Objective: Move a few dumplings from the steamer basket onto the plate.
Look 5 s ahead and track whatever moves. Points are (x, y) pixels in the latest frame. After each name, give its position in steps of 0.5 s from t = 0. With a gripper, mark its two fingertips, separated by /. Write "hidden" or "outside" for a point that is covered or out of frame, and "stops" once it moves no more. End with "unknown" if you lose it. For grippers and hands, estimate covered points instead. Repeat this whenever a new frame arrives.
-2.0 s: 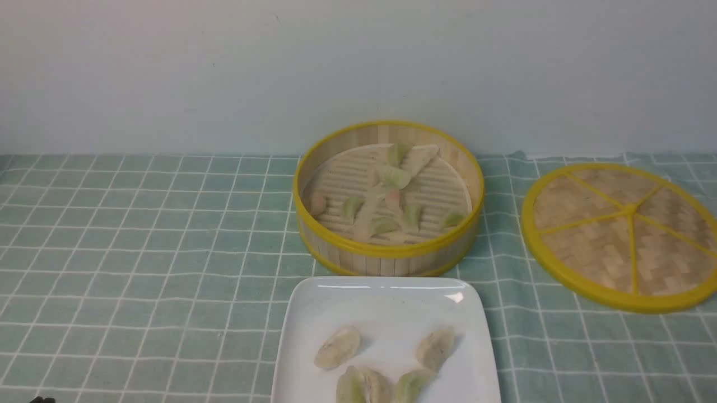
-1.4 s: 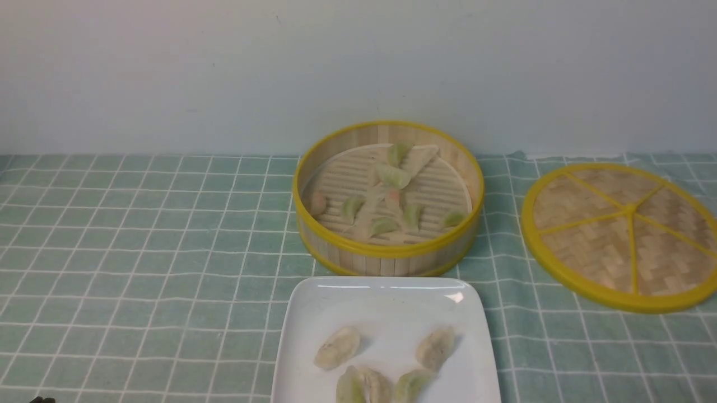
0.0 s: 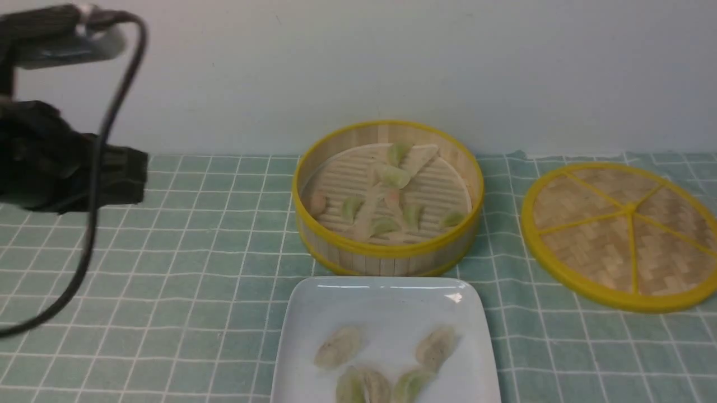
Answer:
green dumpling: (352, 208) (352, 208) (352, 208) (351, 208) (349, 208) (347, 208) (346, 192) (341, 104) (304, 234) (302, 343) (307, 356)
robot's left gripper: (140, 189)/(140, 189) (317, 170)/(317, 170) (352, 172)/(364, 178) (354, 185)/(379, 195) (350, 195)/(372, 204) (339, 188)/(362, 197) (340, 208)/(363, 215) (350, 105)/(364, 110) (314, 210)/(327, 216) (305, 332)/(322, 338) (251, 295)/(270, 303)
robot's right gripper: outside outside outside outside outside outside outside outside (676, 215)/(676, 215) (656, 219)/(656, 219) (491, 171)/(492, 171)

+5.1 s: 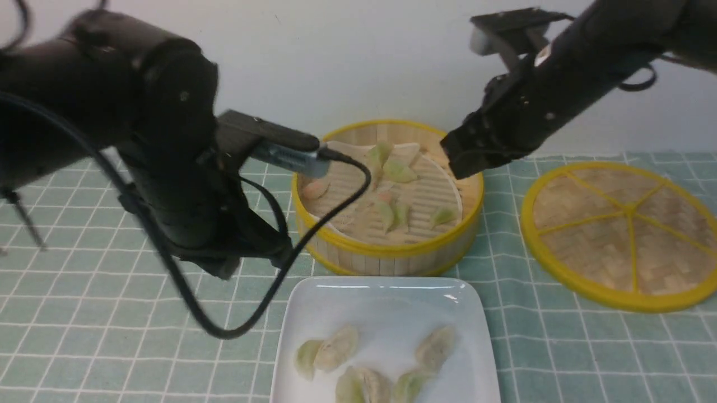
green dumpling: (402, 216) (402, 216) (402, 216) (402, 216) hidden (430, 141) (419, 207) (401, 316) (399, 330) stops
robot's left gripper: (226, 270)/(231, 272) (96, 277)/(96, 277) (22, 257)/(22, 257) (21, 257)/(21, 257) (21, 257)/(21, 257) (21, 257)/(21, 257) (22, 258)/(22, 258) (22, 258)/(22, 258) (29, 248)/(29, 248) (89, 186)/(89, 186) (115, 188)/(115, 188)
robot's right gripper: (456, 171)/(461, 169) (387, 214)/(412, 199) (390, 207)/(396, 203) (398, 197)/(398, 196) (390, 225)/(415, 211) (420, 183)/(431, 177) (418, 239)/(430, 236) (395, 313)/(424, 304) (542, 131)/(543, 130) outside outside

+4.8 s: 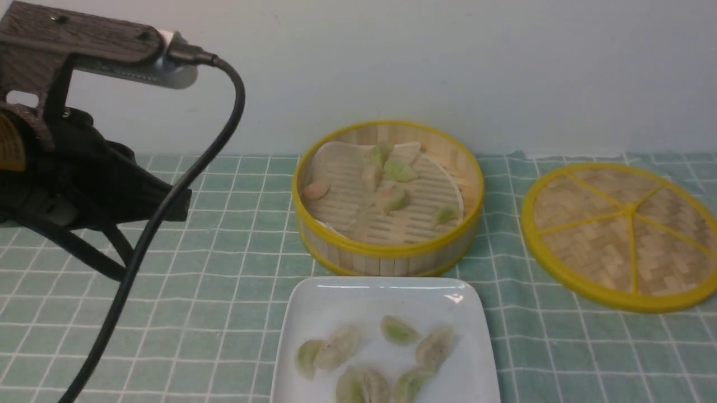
robot's left gripper: (143, 188)/(143, 188) (16, 238)/(16, 238) outside (0, 334)/(0, 334) outside stops

